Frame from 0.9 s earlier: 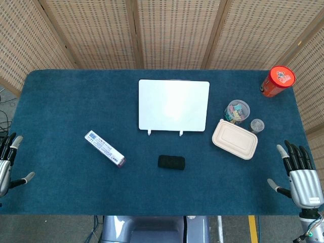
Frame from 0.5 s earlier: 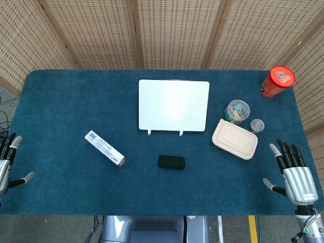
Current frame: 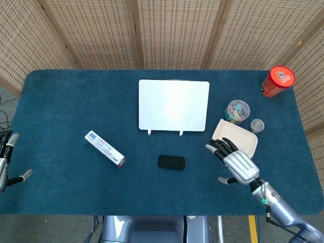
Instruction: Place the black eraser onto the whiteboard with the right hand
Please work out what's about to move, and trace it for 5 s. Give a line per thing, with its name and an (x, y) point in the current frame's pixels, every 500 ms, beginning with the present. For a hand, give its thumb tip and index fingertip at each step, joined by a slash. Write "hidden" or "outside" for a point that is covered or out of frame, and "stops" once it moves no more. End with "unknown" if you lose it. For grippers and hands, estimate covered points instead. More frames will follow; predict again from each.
black eraser: (172, 162) (172, 162) (172, 162) (172, 162) (169, 157) (170, 132) (171, 105) (166, 106) stops
left robot hand: (31, 171)/(17, 135) (33, 171)/(19, 134) (32, 169)/(18, 133) (32, 169)/(18, 133) (32, 169)/(18, 133) (31, 167)/(18, 132) (30, 165)/(17, 129) (29, 164)/(16, 128) (29, 164)/(14, 128) (30, 164)/(15, 129) (31, 166)/(17, 130)
right robot hand: (219, 179)/(207, 146) (191, 171)/(176, 141) (179, 172)/(166, 147) (170, 172)/(161, 152) (167, 165)/(159, 147) (168, 139)/(160, 121) (169, 112)/(162, 95) (164, 113)/(157, 96) (164, 115)/(154, 90) (163, 117)/(152, 90) (214, 146)/(212, 113)

